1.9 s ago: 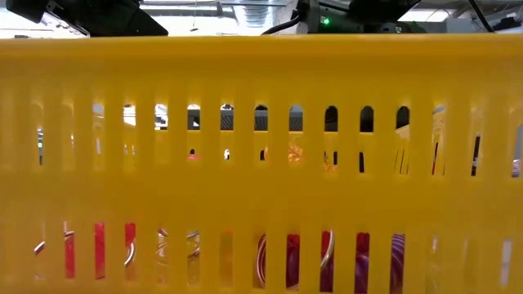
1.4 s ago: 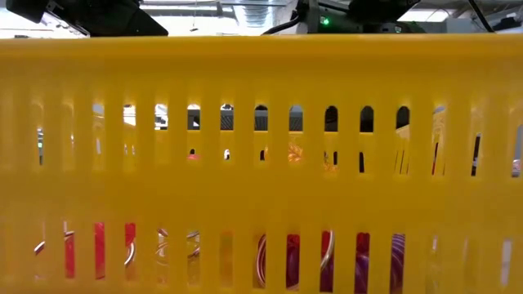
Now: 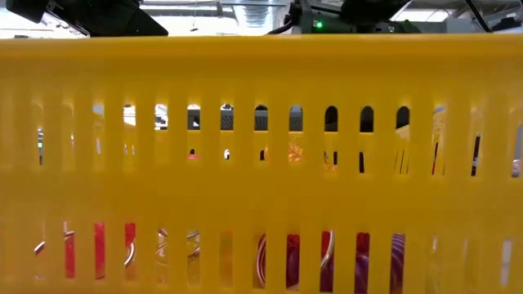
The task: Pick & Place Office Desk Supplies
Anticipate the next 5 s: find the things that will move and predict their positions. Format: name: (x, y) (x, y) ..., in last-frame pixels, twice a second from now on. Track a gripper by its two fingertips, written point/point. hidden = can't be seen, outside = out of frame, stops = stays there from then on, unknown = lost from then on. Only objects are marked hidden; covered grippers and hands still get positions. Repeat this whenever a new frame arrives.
left gripper: (168, 33)/(172, 57) (168, 33)/(172, 57) (168, 33)/(172, 57) (168, 33)/(172, 57) (170, 31)/(172, 57) (180, 29)/(178, 57) (221, 31)/(211, 60) (254, 45)/(242, 70) (274, 45)/(266, 74) (271, 57)/(266, 75) (267, 67)/(266, 75)
right gripper: (337, 170)/(348, 170) (337, 170)/(348, 170) (338, 167)/(350, 167) (336, 154)/(347, 154) (321, 132)/(332, 132) (304, 108)/(315, 108) (284, 81)/(294, 81) (278, 80)/(288, 80) stops

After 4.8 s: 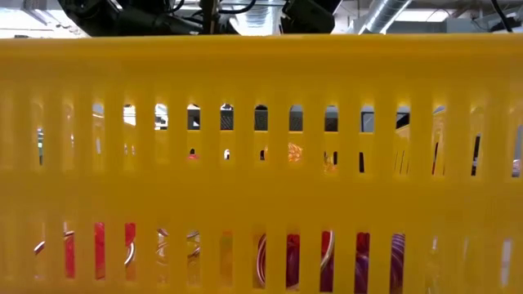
left gripper: (268, 65)/(266, 75) (266, 68)/(266, 74) (265, 66)/(265, 72) (256, 69)/(256, 76) (220, 81)/(223, 87) (184, 93)/(189, 97) (153, 106)/(159, 110) (140, 127)/(148, 129) (132, 141)/(141, 143) (132, 143)/(142, 145) (130, 136)/(153, 137)
right gripper: (278, 78)/(288, 78) (276, 78)/(290, 78) (270, 78)/(302, 78) (276, 78)/(308, 78) (291, 75)/(322, 75) (307, 72)/(336, 72) (319, 69)/(348, 69) stops

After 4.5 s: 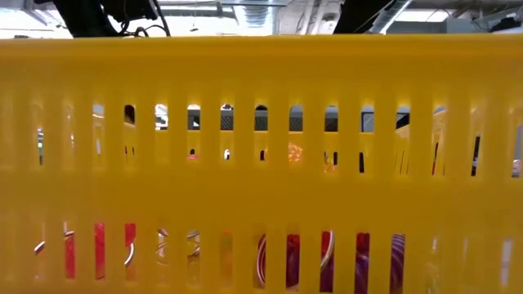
left gripper: (132, 143)/(142, 145) (130, 136)/(153, 137) (129, 123)/(159, 123) (135, 86)/(159, 82) (169, 49)/(163, 73) (163, 42)/(168, 64) (164, 14)/(163, 45) (161, 11)/(165, 37) (158, 7)/(168, 29) (159, 9)/(168, 31) (163, 17)/(173, 39)
right gripper: (320, 69)/(349, 69) (321, 69)/(350, 69) (323, 69)/(351, 69) (315, 59)/(343, 61) (284, 14)/(306, 10) outside outside outside (360, 53)/(392, 61) (388, 114)/(425, 114) (404, 135)/(445, 135)

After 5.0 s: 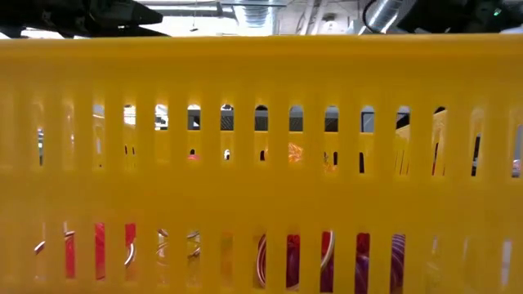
right gripper: (404, 135)/(445, 135) (407, 158)/(448, 158) (411, 164)/(452, 164) (412, 164)/(451, 164) (411, 166)/(449, 166) (417, 166)/(443, 166) (423, 166)/(437, 166) (424, 166)/(436, 166) (423, 159)/(434, 159) (421, 150)/(433, 150) (424, 141)/(435, 141)

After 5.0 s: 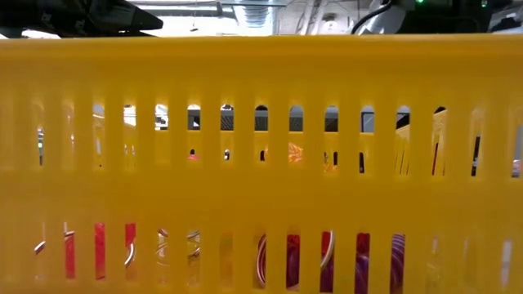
red packet: (428, 152) (421, 130) (411, 108) (387, 96) hidden (333, 91) (317, 96) stops
right gripper: (424, 140)/(436, 140) (419, 116)/(430, 116) (409, 94)/(420, 94) (384, 81)/(395, 81) (357, 74)/(368, 74) (334, 78)/(345, 78) (317, 85)/(329, 85) (313, 86)/(330, 86) (309, 87)/(333, 87) (305, 87)/(337, 87) (306, 78)/(344, 78)

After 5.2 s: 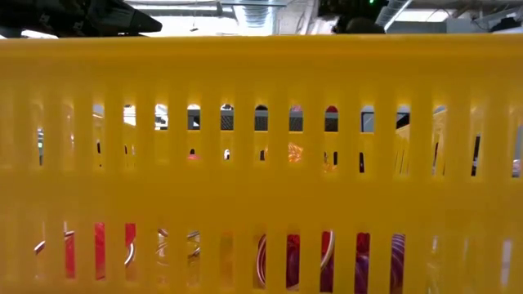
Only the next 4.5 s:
yellow slotted basket of colorful clips: (261, 167) (261, 167) (261, 167) (261, 167) (261, 167) (261, 167) (262, 167) (260, 133) (217, 159) (220, 168)
right gripper: (309, 72)/(346, 72) outside (323, 53)/(355, 57) (332, 100)/(364, 102) (338, 131)/(364, 131) (342, 143)/(355, 143) (347, 147)/(358, 147) (349, 151)/(360, 151) (337, 150)/(347, 150) (297, 158)/(308, 158)

